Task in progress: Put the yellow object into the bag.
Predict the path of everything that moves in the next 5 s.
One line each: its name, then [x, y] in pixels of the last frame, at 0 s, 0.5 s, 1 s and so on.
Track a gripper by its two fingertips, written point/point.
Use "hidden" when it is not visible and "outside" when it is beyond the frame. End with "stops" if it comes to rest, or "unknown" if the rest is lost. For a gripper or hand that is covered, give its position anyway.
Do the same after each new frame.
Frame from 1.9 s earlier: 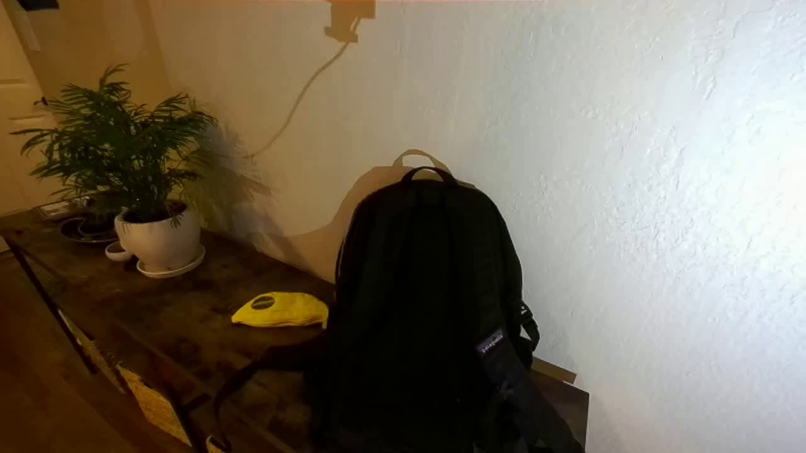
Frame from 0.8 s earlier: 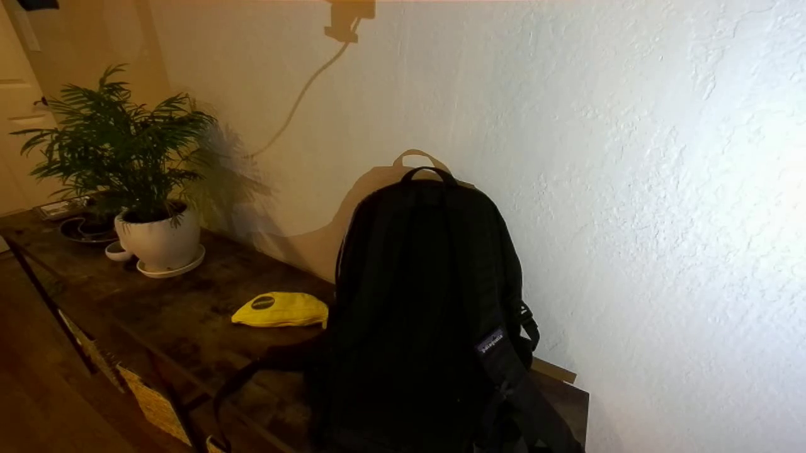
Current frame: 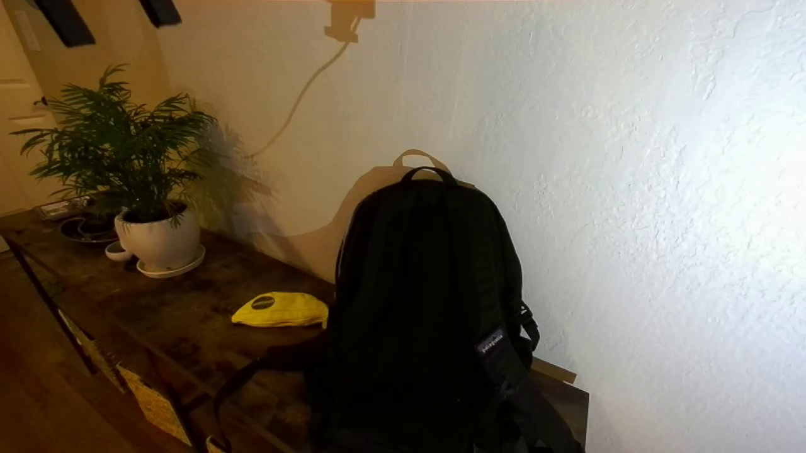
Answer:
gripper: [164, 26]/[86, 43] [237, 145]/[171, 146] [245, 219]/[184, 211] [246, 217]/[185, 209] [255, 253]/[196, 244] [275, 283]/[223, 272] [279, 289]/[229, 277] [279, 291]/[231, 278] [290, 302]/[252, 284] [281, 313]/[252, 292] [278, 308]/[250, 288]

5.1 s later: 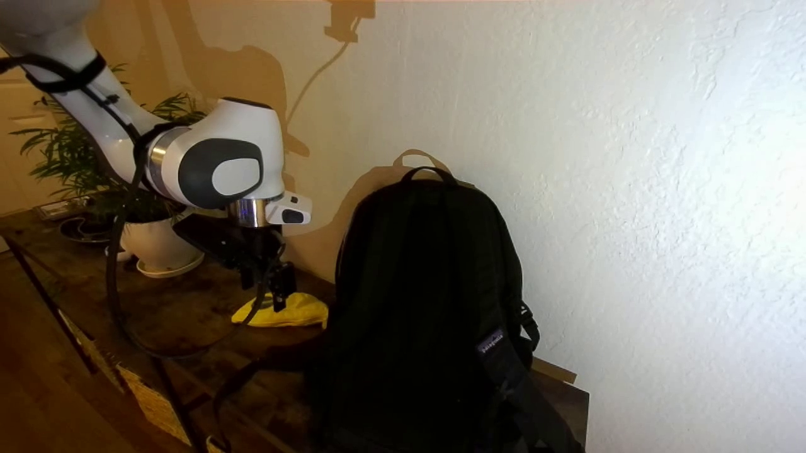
yellow banana-shaped pouch: [281, 311] [281, 311] [281, 311] [281, 311] [281, 311] [281, 311] [280, 313] [278, 308] [267, 300] [261, 288] [269, 268]
gripper: [278, 308]/[250, 288] [282, 311]/[255, 290] [288, 321]/[271, 296] [289, 317]/[279, 291] [287, 318]/[281, 292] [293, 320]/[287, 294] [290, 326]/[284, 303] [287, 314]/[284, 303] [275, 302]/[273, 295] [270, 289]/[267, 283] [280, 268]/[275, 263]

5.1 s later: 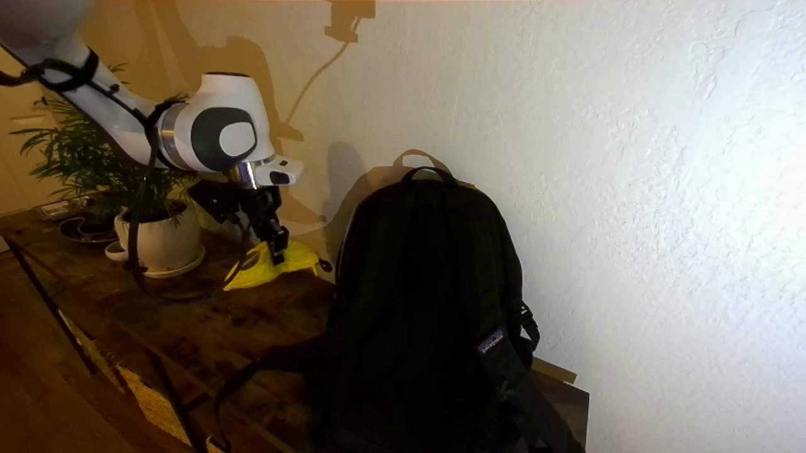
yellow banana-shaped pouch: [271, 263] [259, 243] [268, 236] [289, 232] [316, 229] [329, 229] [335, 236] [325, 240] [318, 243] [330, 247] [338, 245]
gripper: [279, 262]/[274, 258] [268, 241]/[263, 237] [272, 230]/[265, 228] [302, 231]/[294, 230] [329, 226]/[322, 226] [339, 225]/[332, 225] [345, 232]/[338, 232] [333, 237]/[326, 236] [323, 237]/[316, 237] [349, 241]/[342, 241] [357, 235]/[350, 235]

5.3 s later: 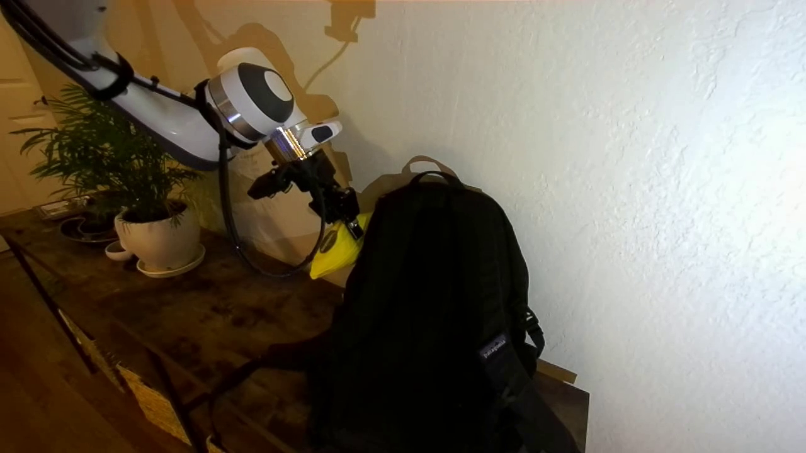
yellow banana-shaped pouch: [344, 243] [352, 244] [361, 239] [370, 235] [383, 237] [401, 247] [403, 255] [402, 264] [404, 261] [405, 246] [404, 226]
black backpack: [435, 330] [437, 331] [441, 331] [446, 331] [453, 333] [468, 338] stops
gripper: [359, 238]/[353, 238] [369, 238]/[363, 238] [377, 236]/[371, 236] [383, 229]/[378, 230] [396, 230]/[392, 231] [414, 248]/[411, 246] [413, 256]/[412, 253] [408, 269]/[408, 264] [407, 272]/[408, 267] [412, 250]/[412, 246] [408, 226]/[408, 225]

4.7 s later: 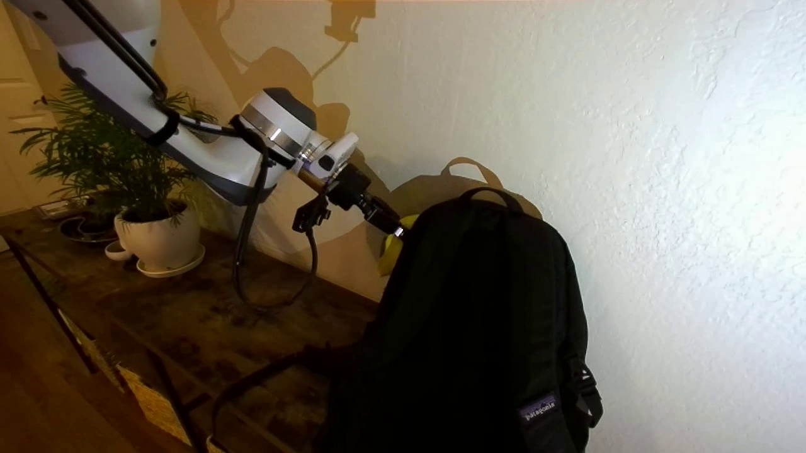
yellow banana-shaped pouch: [405, 239] [403, 219] [406, 224] [406, 243] [407, 256] [410, 287] hidden hidden hidden hidden hidden
gripper: [412, 243]/[412, 240] [406, 220]/[405, 221] [410, 223]/[409, 225] [419, 238]/[416, 240] [422, 256]/[418, 257] [427, 252]/[424, 252] [427, 249]/[419, 249] [410, 241]/[399, 240] [388, 252]/[374, 249] [384, 262]/[366, 259] [396, 272]/[375, 269]

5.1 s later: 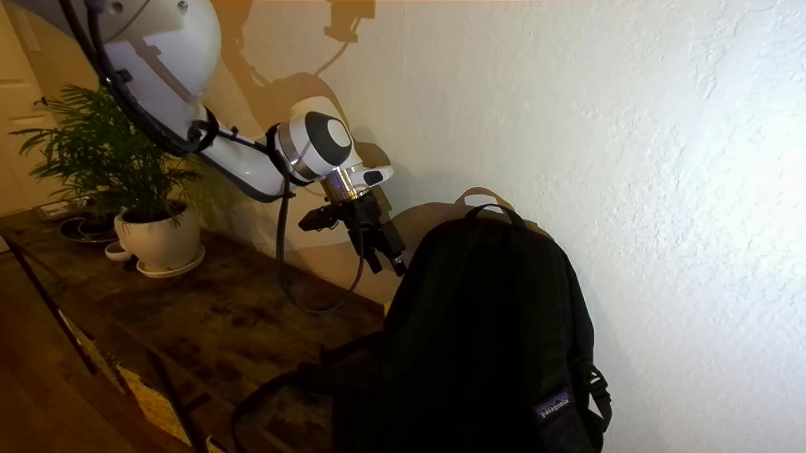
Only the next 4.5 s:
gripper: [400, 275]/[379, 273] [406, 272]/[384, 272] [408, 260]/[387, 264] [418, 267]/[397, 272] [427, 275]/[405, 281] [429, 279]/[407, 283] [430, 278]/[407, 282] [434, 292]/[412, 295] [433, 296]/[421, 297] [427, 295]/[423, 296]

